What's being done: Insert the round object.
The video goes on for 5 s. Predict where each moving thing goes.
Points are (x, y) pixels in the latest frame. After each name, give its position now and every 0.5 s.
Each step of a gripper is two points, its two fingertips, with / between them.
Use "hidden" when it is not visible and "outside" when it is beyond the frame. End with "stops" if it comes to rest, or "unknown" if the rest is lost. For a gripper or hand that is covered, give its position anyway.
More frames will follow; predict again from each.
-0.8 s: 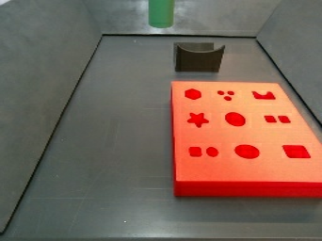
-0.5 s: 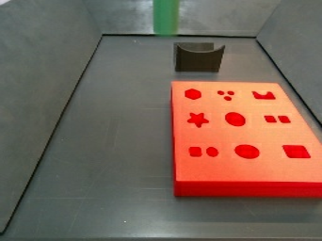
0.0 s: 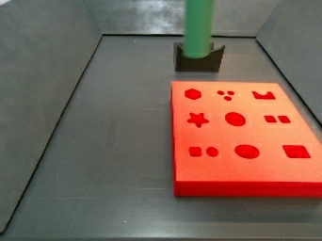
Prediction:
green cylinder: (198, 26) (222, 19) (227, 26) (233, 42) (240, 48) (245, 51) (256, 60) (270, 63) (262, 72) (250, 84) (243, 96)
gripper: outside outside outside (243, 39)/(212, 40) (260, 33)/(229, 34) (259, 40)/(229, 40) (269, 54)/(242, 55) (284, 51)/(258, 54) (275, 63)/(250, 67) (262, 77)/(237, 80) (253, 91)/(230, 93)

